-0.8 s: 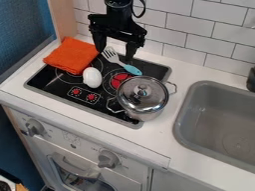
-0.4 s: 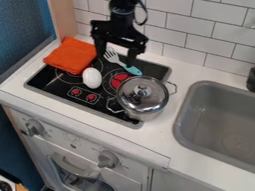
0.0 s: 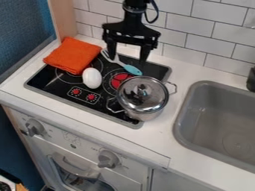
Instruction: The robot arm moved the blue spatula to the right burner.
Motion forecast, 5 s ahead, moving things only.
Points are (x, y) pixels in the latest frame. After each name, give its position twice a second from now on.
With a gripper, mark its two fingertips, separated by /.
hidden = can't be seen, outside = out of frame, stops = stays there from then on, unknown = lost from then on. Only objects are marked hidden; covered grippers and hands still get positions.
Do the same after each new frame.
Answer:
blue-handled slotted spatula: (120, 62) (120, 62) (120, 62) (120, 62) (122, 63) (124, 55) (123, 50) (112, 55) (93, 74) (87, 87) (90, 82)
black robot gripper: (112, 59)/(142, 65) (119, 65)/(144, 62) (117, 73)/(140, 67) (116, 76)/(135, 71) (120, 74)/(129, 71) (121, 67)/(131, 65) (119, 62)/(130, 60) (108, 66)/(121, 65) (86, 87)/(102, 88) (77, 101)/(94, 103) (80, 95)/(96, 98)

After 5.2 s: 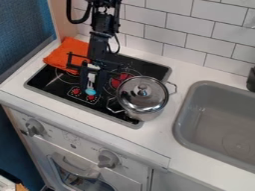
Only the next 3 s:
blue-handled slotted spatula: (92, 79) (105, 67) (113, 60) (116, 55) (118, 56) (120, 68) (121, 75)
white toy mushroom: (93, 73) (93, 64) (95, 58) (97, 56) (98, 55) hidden hidden
black robot gripper: (82, 91)/(98, 94) (96, 79)/(112, 81) (106, 71)/(121, 71) (108, 66)/(123, 66) (108, 66)/(125, 68) (105, 75)/(126, 79) (102, 80)/(126, 86)

